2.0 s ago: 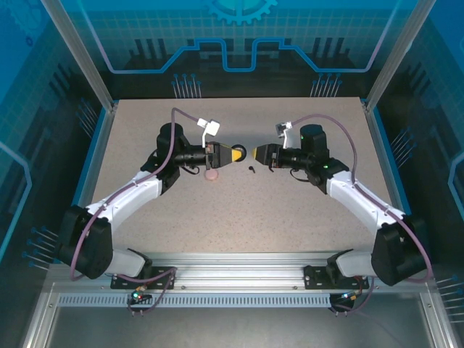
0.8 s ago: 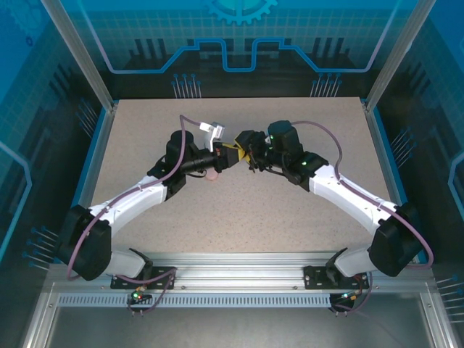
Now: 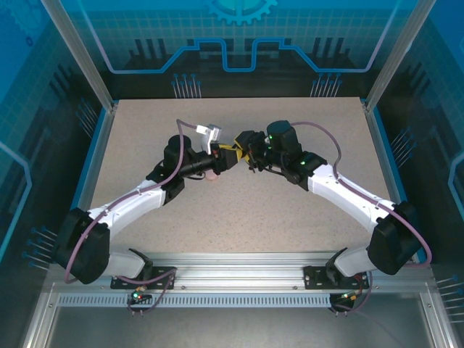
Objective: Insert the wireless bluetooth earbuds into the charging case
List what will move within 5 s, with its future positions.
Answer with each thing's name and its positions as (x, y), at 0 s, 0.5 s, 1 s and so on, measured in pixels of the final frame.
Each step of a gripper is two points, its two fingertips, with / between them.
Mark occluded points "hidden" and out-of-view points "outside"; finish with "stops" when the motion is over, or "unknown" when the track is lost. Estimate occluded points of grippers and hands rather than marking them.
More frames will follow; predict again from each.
black round charging case: (241, 151) (242, 150) (242, 151) (243, 153) (244, 154) (244, 154) (244, 153) (243, 152) (243, 152) (244, 147) (250, 143)
robot's left gripper: (237, 150)/(242, 152) (239, 149)/(241, 150) (240, 151)/(242, 152) (242, 154)/(244, 155) (241, 155)/(243, 156) (242, 155)/(243, 156) (242, 154)/(243, 155) (242, 153)/(243, 155) (242, 153)/(243, 154) (241, 152)/(243, 153) (229, 137)/(240, 144)
robot's right gripper: (237, 140)/(241, 150) (237, 139)/(242, 148) (264, 127)/(273, 142) (255, 150)/(266, 150) (248, 155)/(257, 154) (259, 155)/(267, 155) (252, 158)/(259, 158) (249, 155)/(255, 155) (247, 154)/(251, 153) (248, 152)/(248, 152) (260, 139)/(260, 139)

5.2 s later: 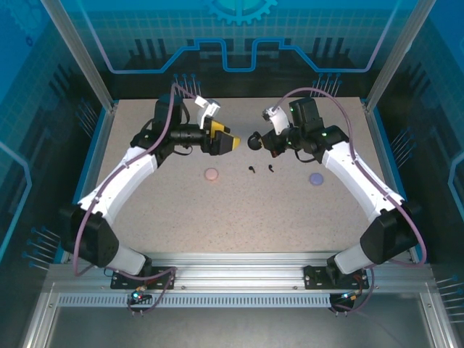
black round charging case: (254, 142) (246, 149) (241, 149) (241, 150) (240, 150) (236, 151) (232, 152) (218, 137) (210, 128) stops
robot's left gripper: (230, 131)/(239, 141) (237, 147)/(241, 152) (239, 150)/(242, 152) (239, 152)/(241, 154) (239, 153)/(241, 154) (240, 154)/(241, 155) (230, 155)/(232, 157) (213, 139)/(216, 141) (211, 132)/(215, 134) stops
robot's right gripper: (262, 140)/(263, 140) (252, 145)/(252, 145) (247, 145)/(247, 145) (246, 146)/(246, 146) (246, 146)/(247, 146) (247, 147)/(247, 147) (258, 136)/(267, 130) (254, 163)/(263, 161) (247, 164)/(256, 162) (248, 170)/(255, 167) (247, 169)/(254, 167)

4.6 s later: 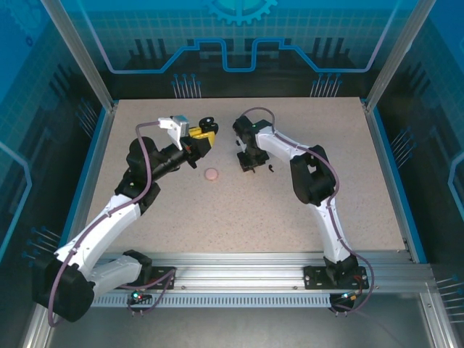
black round charging case: (208, 126) (209, 128) (210, 129) (218, 135) (229, 137) (234, 136) (237, 136) stops
robot's left gripper: (209, 131)/(213, 133) (209, 133)/(213, 135) (211, 133)/(214, 136) (218, 141)/(221, 144) (231, 144)/(234, 148) (237, 138)/(241, 143) stops
robot's right gripper: (247, 169)/(254, 166) (248, 169)/(253, 167) (250, 169)/(252, 168) (259, 145)/(260, 145) (265, 114)/(266, 114) (244, 128)/(245, 127) (240, 127)/(242, 126) (238, 130)/(239, 130) (240, 134)/(241, 134) (239, 138)/(239, 138) (254, 118)/(269, 113)

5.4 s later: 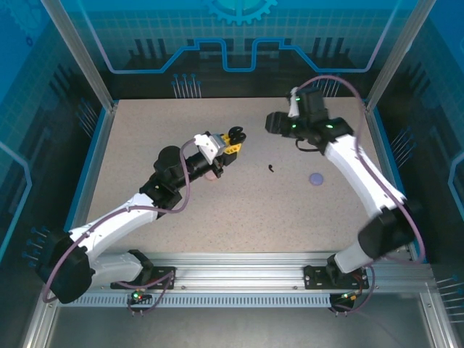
black earbud: (270, 168) (270, 168) (270, 168) (270, 168) (270, 169) (270, 169) (270, 170) hidden (251, 123) (246, 132) (243, 135)
robot's right gripper: (269, 123)/(284, 125) (267, 161)/(277, 162) (266, 163)/(274, 163) (266, 166)/(273, 165) (266, 167)/(272, 167) (268, 167)/(270, 167) (267, 157)/(268, 157) (271, 106)/(272, 106) (251, 119)/(251, 119) (248, 126)/(248, 126) (245, 129)/(246, 129)

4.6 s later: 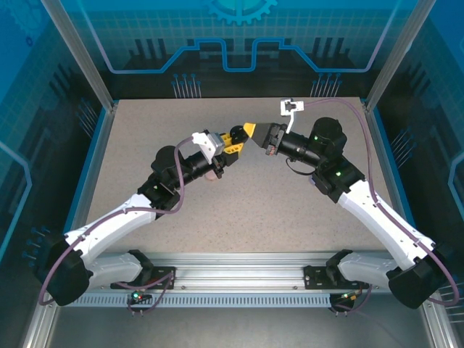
black round charging case: (238, 135) (238, 135) (238, 136) (239, 136) (239, 136) (240, 137) (241, 138) (246, 144) (249, 149) (252, 148) (249, 170)
black earbud: (239, 138) (239, 138) (240, 139) (240, 140) (240, 140) (241, 141) (242, 141) (247, 147) hidden hidden hidden
black earbud: (244, 134) (243, 135) (242, 136) (241, 136) (241, 136) (241, 137) (242, 138) (247, 144) hidden hidden hidden
robot's left gripper: (238, 139)/(242, 143) (238, 139)/(242, 143) (239, 140)/(242, 145) (238, 141)/(242, 145) (238, 140)/(242, 145) (238, 139)/(242, 144) (240, 141)/(243, 146) (245, 147)/(248, 152) (248, 150)/(251, 154) (250, 149)/(253, 154) (247, 172)/(250, 174)
robot's right gripper: (248, 126)/(248, 126) (245, 131)/(245, 131) (245, 131)/(245, 131) (244, 132)/(245, 132) (243, 131)/(247, 131) (241, 130)/(251, 131) (256, 101)/(264, 101) (243, 119)/(243, 119) (247, 137)/(247, 137) (273, 139)/(275, 139) (279, 171)/(291, 173)

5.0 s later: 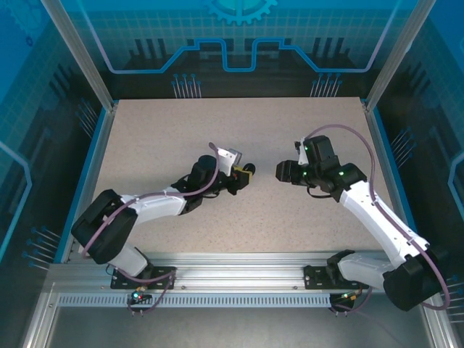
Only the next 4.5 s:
robot's left gripper: (247, 173)/(250, 174) (253, 179)/(257, 179) (253, 174)/(257, 174) (238, 171)/(251, 171) (208, 143)/(231, 145) (181, 149)/(207, 156) (152, 159)/(179, 163) (140, 165)/(167, 165) (153, 168)/(178, 170) (158, 164)/(181, 167)
robot's right gripper: (279, 171)/(291, 173) (285, 173)/(298, 175) (288, 172)/(301, 174) (288, 172)/(302, 174) (294, 159)/(319, 163) (321, 151)/(349, 159) (323, 158)/(350, 165) (322, 159)/(349, 164) (319, 162)/(345, 165) (301, 165)/(325, 163)

